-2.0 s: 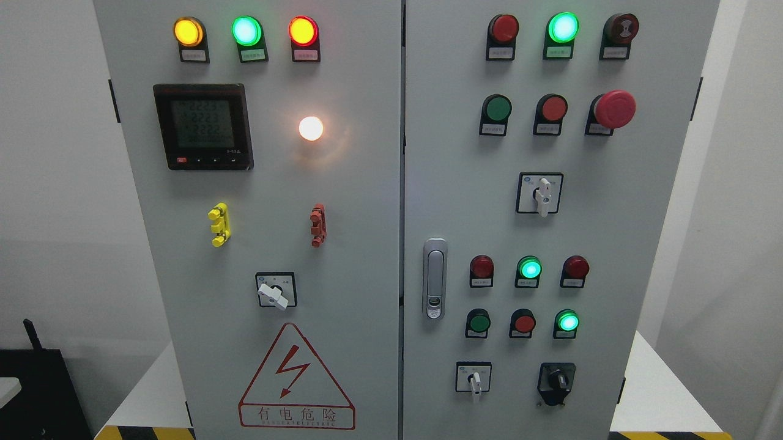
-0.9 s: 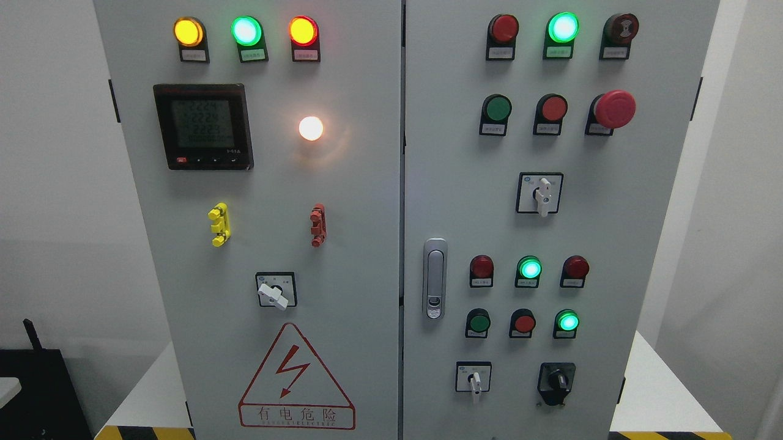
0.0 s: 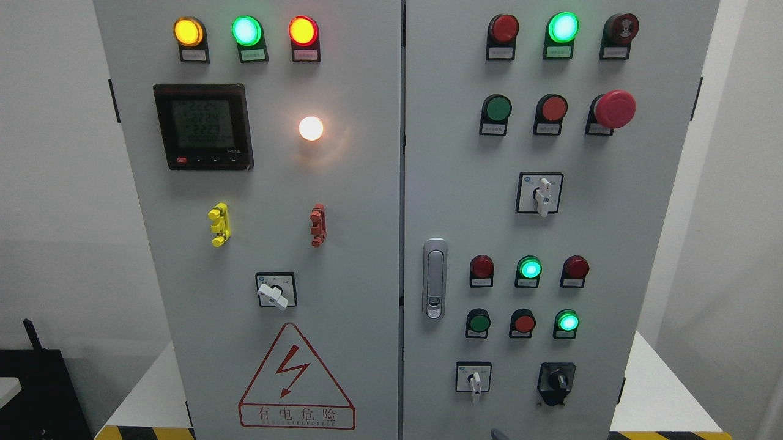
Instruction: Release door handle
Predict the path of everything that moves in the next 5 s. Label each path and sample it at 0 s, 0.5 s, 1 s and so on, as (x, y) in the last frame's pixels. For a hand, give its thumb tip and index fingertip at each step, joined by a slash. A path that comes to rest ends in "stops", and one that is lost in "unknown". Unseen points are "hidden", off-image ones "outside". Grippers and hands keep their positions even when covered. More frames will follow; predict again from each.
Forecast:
five-fingered robot hand: (467, 439)/(495, 431) (455, 439)/(485, 413) (444, 437)/(474, 392) (434, 435)/(463, 371) (426, 419)/(456, 350) (418, 400)/(445, 332) (414, 388)/(439, 320) (413, 382)/(439, 314) stops

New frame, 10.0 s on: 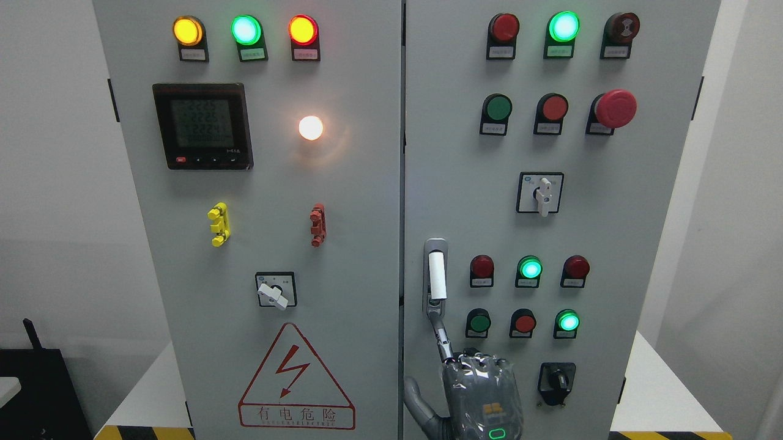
five-fingered robot hand: (409, 379)/(433, 313) (409, 378)/(434, 312) (407, 391)/(433, 327) (402, 408)/(424, 358) (404, 419)/(429, 392) (424, 416)/(456, 393) (440, 412)/(478, 391) (442, 401)/(476, 381) (442, 388)/(482, 374) (438, 378)/(476, 364) (439, 366)/(478, 357)

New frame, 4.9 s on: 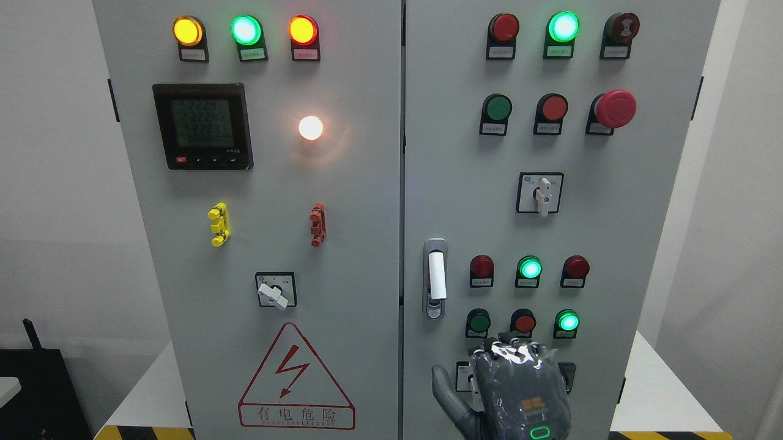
five-fingered robot hand: (438, 368)/(477, 358) (444, 358)/(485, 351) (438, 347)/(478, 341) (432, 337)/(471, 331) (429, 330)/(466, 323) (429, 322)/(464, 318) (430, 313)/(465, 310) (430, 308)/(465, 304) (429, 305)/(464, 301) stops

